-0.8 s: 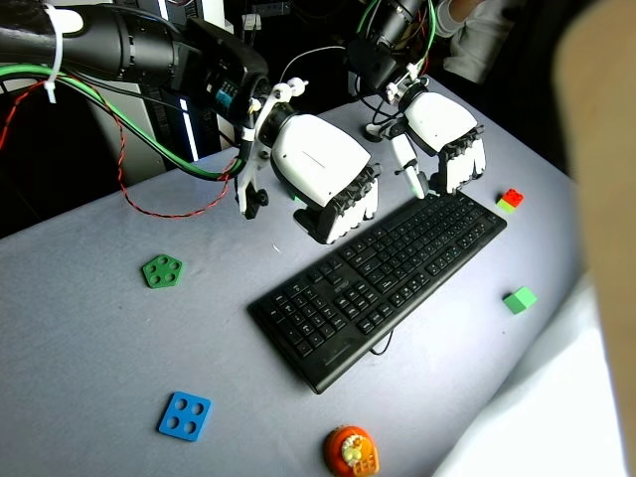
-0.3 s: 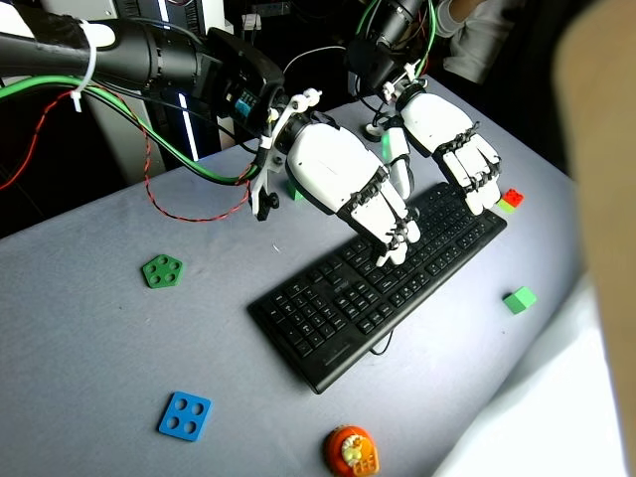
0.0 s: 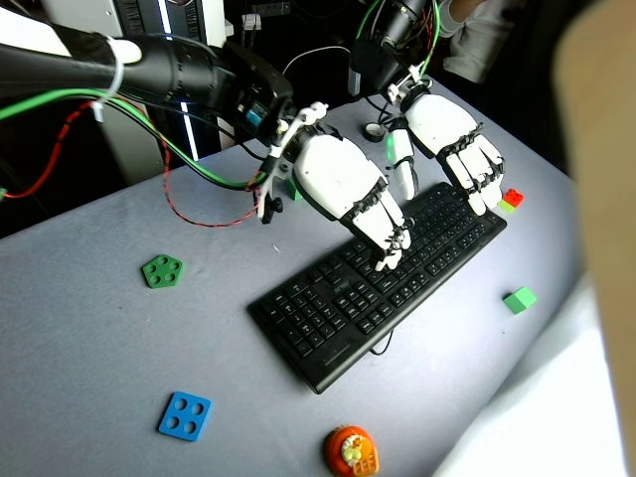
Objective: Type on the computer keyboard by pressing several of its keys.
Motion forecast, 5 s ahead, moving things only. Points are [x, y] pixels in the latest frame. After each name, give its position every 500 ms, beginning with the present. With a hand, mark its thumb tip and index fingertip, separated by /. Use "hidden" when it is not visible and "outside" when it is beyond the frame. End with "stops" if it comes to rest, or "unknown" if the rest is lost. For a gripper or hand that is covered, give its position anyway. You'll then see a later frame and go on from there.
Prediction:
left white robot hand: [364, 206]/[405, 246] [369, 225]/[408, 268] [366, 233]/[402, 275] [367, 229]/[404, 268] [369, 226]/[406, 261] [367, 225]/[405, 259] [359, 227]/[398, 267] [351, 229]/[391, 274] [341, 236]/[384, 285] stops
right white robot hand: [409, 198]/[480, 213] [391, 207]/[449, 227] [377, 204]/[422, 235] [380, 203]/[425, 234] [383, 202]/[428, 234] [388, 200]/[433, 230] [395, 197]/[444, 223] [402, 193]/[454, 215] [392, 193]/[445, 215] [387, 203]/[435, 225] [386, 216]/[431, 236]

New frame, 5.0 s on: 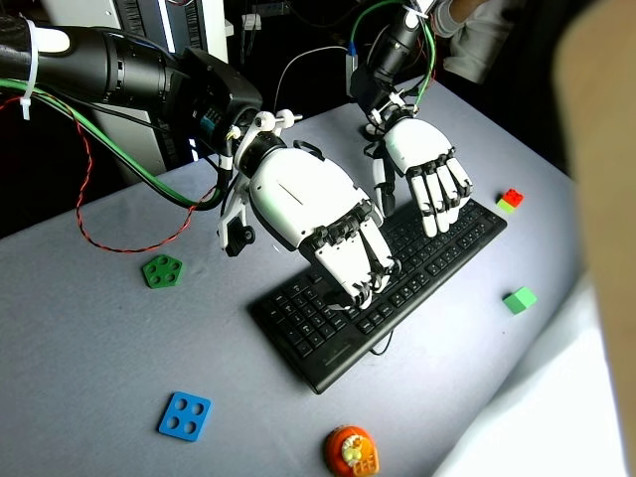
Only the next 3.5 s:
left white robot hand: [344, 234]/[387, 281] [342, 233]/[384, 279] [342, 233]/[383, 279] [342, 232]/[382, 279] [341, 232]/[382, 278] [339, 228]/[379, 274] [328, 219]/[366, 261] [321, 215]/[348, 251]
right white robot hand: [386, 216]/[431, 236] [388, 219]/[440, 236] [384, 218]/[444, 240] [395, 227]/[453, 245] [401, 229]/[458, 245] [398, 216]/[465, 235] [423, 197]/[491, 214] [460, 179]/[488, 181]

